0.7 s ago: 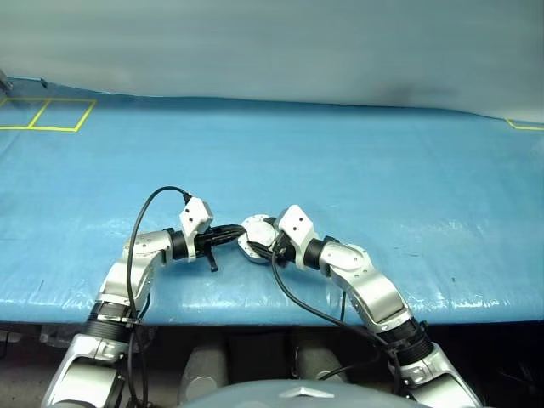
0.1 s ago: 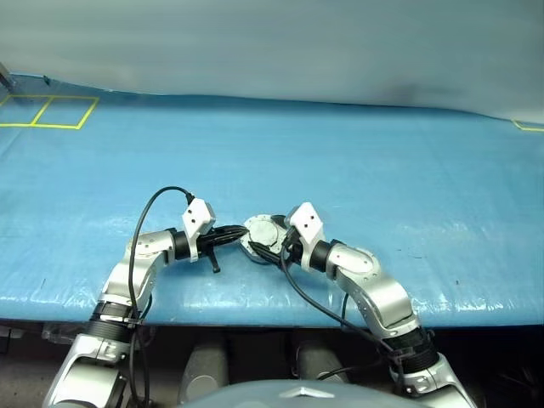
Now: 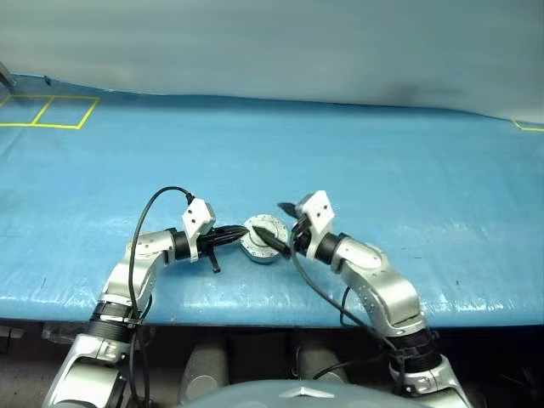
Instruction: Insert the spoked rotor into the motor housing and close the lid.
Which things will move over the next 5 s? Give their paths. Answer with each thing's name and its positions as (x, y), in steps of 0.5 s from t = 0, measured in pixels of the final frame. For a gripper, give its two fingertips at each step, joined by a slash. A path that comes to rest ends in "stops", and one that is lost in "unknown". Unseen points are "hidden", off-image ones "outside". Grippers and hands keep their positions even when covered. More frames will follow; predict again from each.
round silver motor housing: (264, 239) (264, 239) (264, 239) (263, 238) (261, 237) (270, 214) (287, 178) (271, 176) (257, 184) (255, 190) (245, 190)
left gripper: (249, 229)/(246, 233) (249, 229)/(246, 233) (249, 229)/(246, 233) (248, 229)/(245, 233) (246, 227)/(242, 231) (245, 212)/(238, 214) (245, 188)/(231, 187) (253, 182)/(249, 191) (257, 179)/(254, 192) (259, 181)/(255, 193) (248, 181)/(245, 192)
right gripper: (252, 226)/(277, 204) (266, 230)/(280, 223) (280, 235)/(282, 242) (275, 235)/(277, 243) (277, 235)/(278, 242) (288, 213)/(289, 221) (307, 178)/(308, 189) (292, 175)/(294, 187) (278, 182)/(282, 194) (274, 184)/(279, 196) (276, 188)/(284, 195)

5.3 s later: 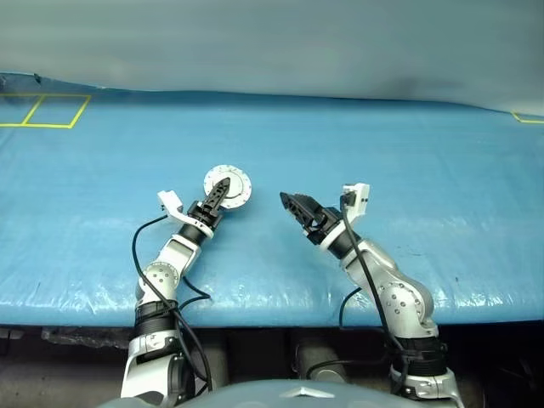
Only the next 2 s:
round silver motor housing: (228, 187) (200, 183) (176, 184) (165, 184) (167, 184)
left gripper: (230, 178)/(228, 188) (194, 170)/(194, 180) (161, 167)/(163, 177) (141, 159)/(139, 164) (196, 137)/(166, 132)
right gripper: (280, 192)/(292, 195) (269, 213)/(286, 207) (266, 223)/(283, 213) (271, 225)/(289, 212) (299, 212)/(318, 200)

